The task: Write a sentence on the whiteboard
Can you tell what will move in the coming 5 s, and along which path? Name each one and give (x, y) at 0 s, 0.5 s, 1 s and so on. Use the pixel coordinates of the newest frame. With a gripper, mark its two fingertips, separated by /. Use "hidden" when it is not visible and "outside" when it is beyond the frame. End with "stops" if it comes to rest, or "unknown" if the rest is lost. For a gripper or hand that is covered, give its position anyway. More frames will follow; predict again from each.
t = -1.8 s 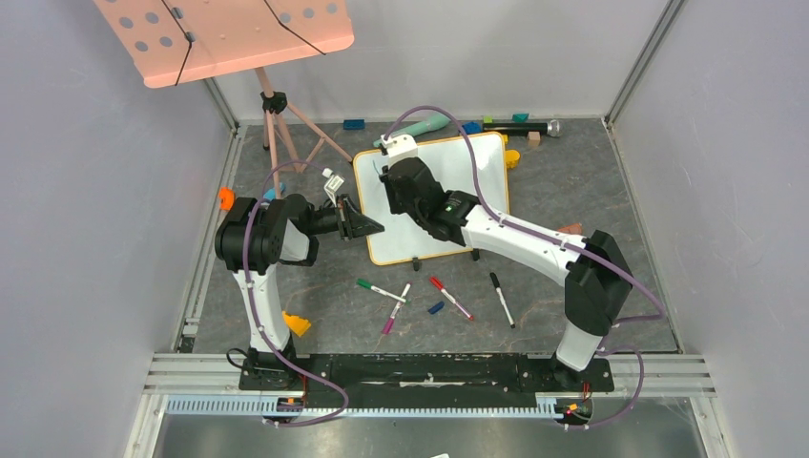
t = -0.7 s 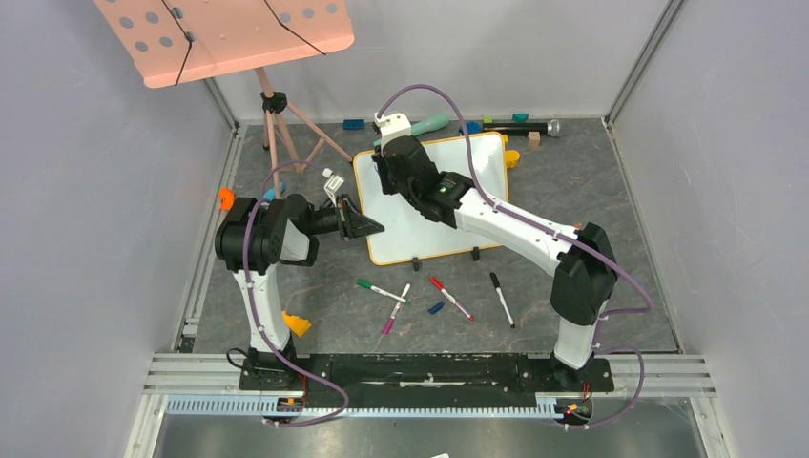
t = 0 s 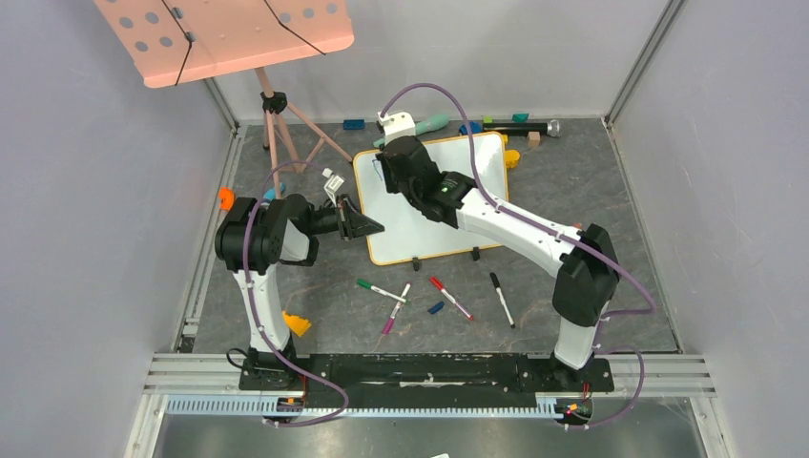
blue marker: (378, 157) (387, 158) (385, 161) (382, 165) (383, 166) (388, 165) (399, 164) stops
robot's right gripper: (391, 166)/(393, 166) (393, 169)/(395, 169) (389, 170)/(391, 169) (390, 177)/(391, 176) (391, 179)/(392, 178) (400, 175)/(401, 174) (405, 168)/(406, 167) (409, 176)/(410, 176) (408, 179)/(410, 178) (405, 173)/(407, 172) (403, 183)/(404, 182)

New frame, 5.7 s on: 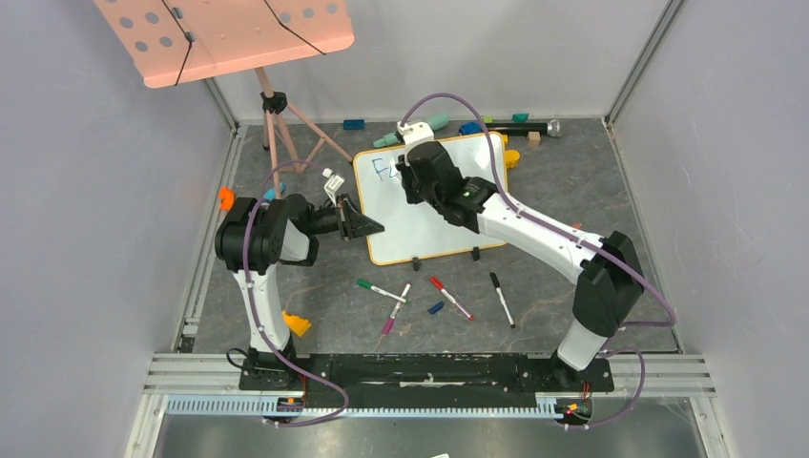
blue marker: (398, 166) (402, 157) (405, 162) (406, 167) (407, 154) (409, 149) (408, 149) (412, 153) (415, 158) (417, 166) (417, 166)
robot's right gripper: (408, 180)/(409, 180) (412, 171)/(414, 170) (411, 179)/(413, 179) (414, 182)/(416, 182) (416, 167)/(417, 167) (419, 163)/(420, 162) (418, 162)/(420, 162) (418, 166)/(420, 165) (420, 170)/(422, 170) (421, 175)/(422, 174) (423, 185)/(425, 184)

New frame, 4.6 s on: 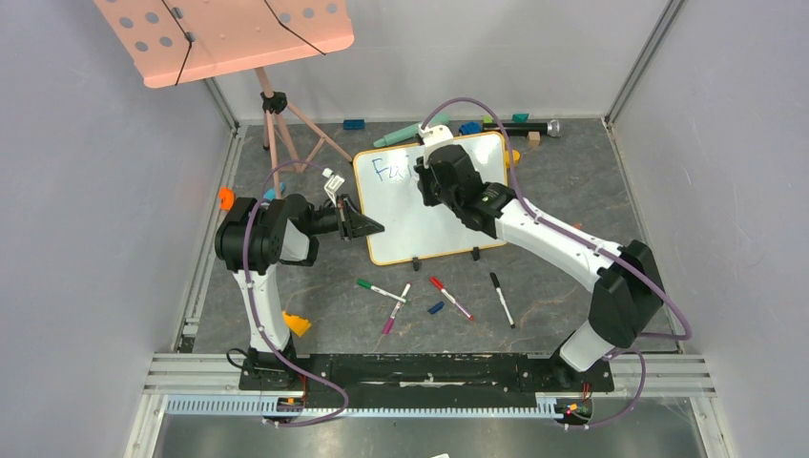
blue marker: (417, 168) (417, 165) (421, 152) (419, 153) (420, 150) (423, 146) (419, 146) (422, 155) (426, 159) (425, 149) (425, 151)
robot's right gripper: (423, 182)/(425, 182) (422, 179)/(423, 179) (427, 166)/(428, 165) (425, 169)/(427, 169) (430, 168)/(431, 167) (430, 161)/(431, 160) (425, 160)/(427, 160) (429, 174)/(430, 174) (433, 173)/(435, 173) (432, 162)/(433, 162) (432, 162)/(434, 162)

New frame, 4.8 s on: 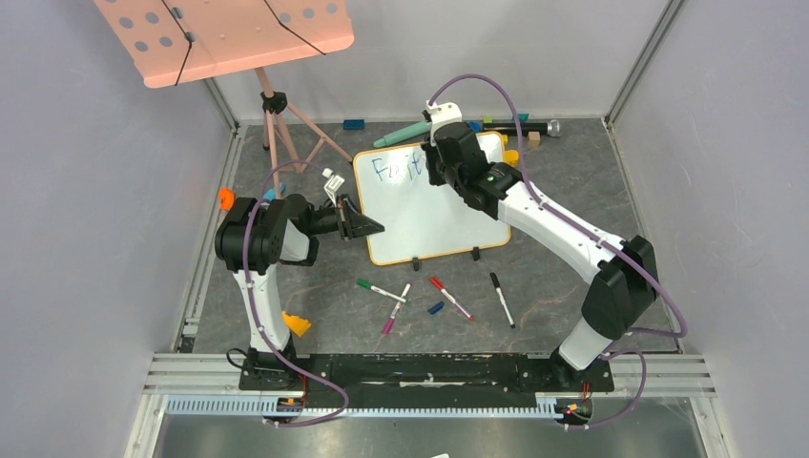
blue marker: (423, 147) (430, 162) (427, 154) (429, 151) (437, 159) (439, 145) (443, 142) (446, 140) (448, 141) (450, 146) (448, 149)
robot's right gripper: (432, 162)/(434, 161) (435, 178)/(436, 177) (432, 166)/(434, 166) (436, 166)/(438, 166) (442, 180)/(444, 180) (444, 161)/(446, 160) (455, 158)/(456, 157) (455, 157)/(456, 157) (454, 157)/(456, 157) (457, 164)/(459, 164) (456, 167)/(458, 166)

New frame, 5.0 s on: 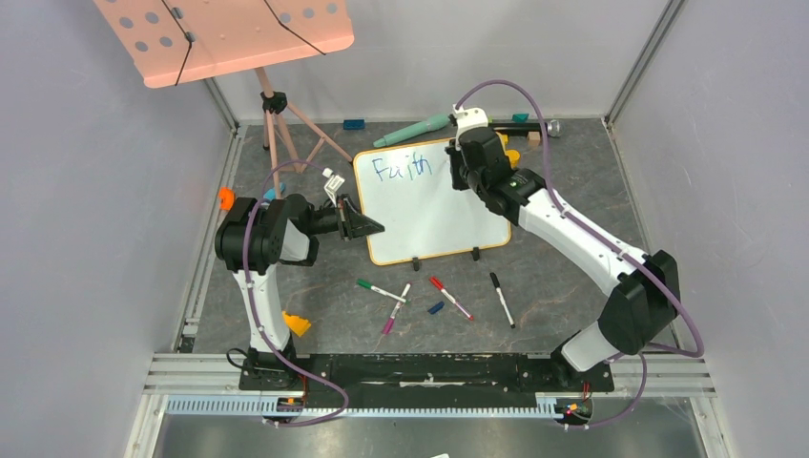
blue marker: (447, 149) (450, 158) (451, 146) (452, 149) (454, 157) (454, 149) (459, 152) (464, 154) (424, 184) (391, 195) (382, 194)
robot's right gripper: (456, 167)/(458, 167) (457, 176)/(458, 176) (458, 163)/(459, 162) (460, 164)/(461, 164) (463, 176)/(465, 176) (464, 165)/(466, 164) (467, 169)/(468, 169) (467, 173)/(469, 172) (420, 195)/(421, 194) (397, 205)/(398, 204) (394, 200)/(395, 199)

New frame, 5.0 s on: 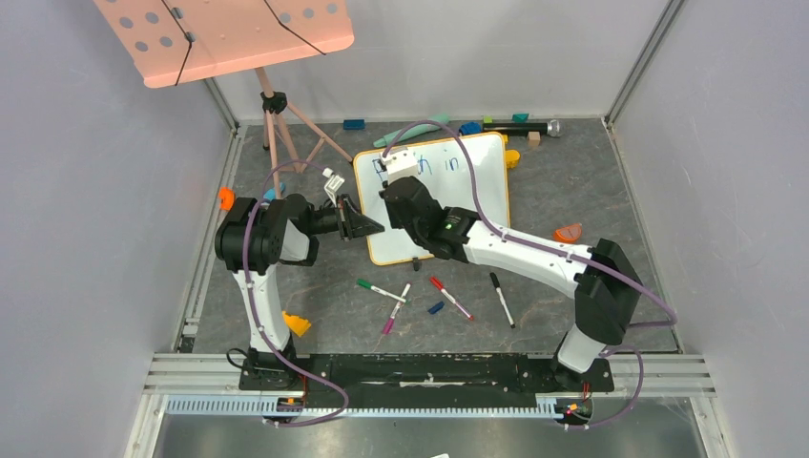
robot's right gripper: (394, 200)/(395, 200) (394, 203)/(396, 203) (395, 205)/(396, 205) (400, 213)/(402, 212) (403, 204)/(404, 204) (403, 208)/(404, 207) (400, 218)/(402, 218) (392, 214)/(393, 213) (407, 209)/(408, 208) stops

